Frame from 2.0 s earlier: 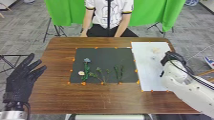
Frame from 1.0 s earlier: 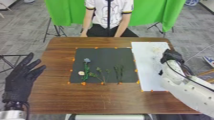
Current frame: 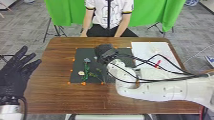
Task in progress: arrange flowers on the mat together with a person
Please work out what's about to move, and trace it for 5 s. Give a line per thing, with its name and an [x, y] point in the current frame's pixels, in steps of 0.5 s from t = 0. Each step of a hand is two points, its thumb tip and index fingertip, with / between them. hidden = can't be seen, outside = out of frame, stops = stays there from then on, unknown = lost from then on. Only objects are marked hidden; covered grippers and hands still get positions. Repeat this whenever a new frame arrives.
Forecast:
light blue flower: [97, 58] [96, 62] [96, 66] [95, 70] stops
light blue flower: [153, 58] [153, 58] [153, 58] [153, 58] hidden hidden hidden hidden hidden [104, 66] [103, 67]
left robot hand: [41, 61]/[35, 54] [42, 62]/[36, 55] [43, 62]/[37, 56] [43, 63]/[38, 57] [42, 66]/[37, 60] [41, 68]/[36, 62] [42, 68]/[36, 62] [43, 69]/[38, 63] stops
right robot hand: [99, 61]/[96, 57] [97, 62]/[94, 56] [95, 62]/[92, 56] [93, 63]/[89, 55] [113, 52]/[110, 42] [128, 52]/[127, 44] [130, 58]/[130, 52] [131, 56]/[131, 50] stops
human hand on the left: outside outside outside outside outside outside [88, 33]/[86, 36] [131, 49]/[133, 51] [143, 58]/[147, 59] [109, 63]/[112, 64] [102, 63]/[103, 65]

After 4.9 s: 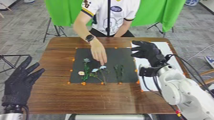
pink flower: hidden hidden hidden hidden [167, 57] hidden [162, 55] [161, 55] [160, 56] [152, 57] [138, 58]
right robot hand: [131, 55]/[131, 49] [136, 54]/[136, 48] [147, 53]/[144, 46] [162, 54]/[155, 48] [167, 57]/[162, 54] [168, 59]/[165, 58] [166, 58]/[164, 56] [164, 58]/[162, 55] [162, 59]/[159, 56] [153, 59]/[150, 56] [140, 60]/[138, 57]

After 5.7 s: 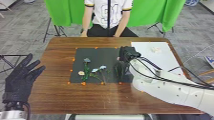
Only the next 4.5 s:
pink flower: [120, 59] [118, 61] [117, 64] stops
large white daisy: [156, 50] [156, 50] [156, 50] hidden [156, 50] [156, 50] [154, 49] [130, 66] [129, 69] [129, 72]
left robot hand: [45, 67]/[39, 61] [45, 68]/[40, 62] [45, 68]/[40, 62] [45, 70]/[40, 64] [47, 73]/[42, 67] stops
right robot hand: [121, 61]/[120, 57] [120, 63]/[119, 60] [119, 66]/[117, 62] [130, 53]/[125, 46] [135, 60]/[135, 54] [133, 63]/[133, 58] stops
human hand on the left: outside outside outside [94, 30]/[92, 34] [133, 42]/[136, 43] [153, 50]/[157, 49] [149, 49]/[153, 48] [127, 62]/[130, 63] [112, 40]/[113, 42] [97, 18]/[96, 22]

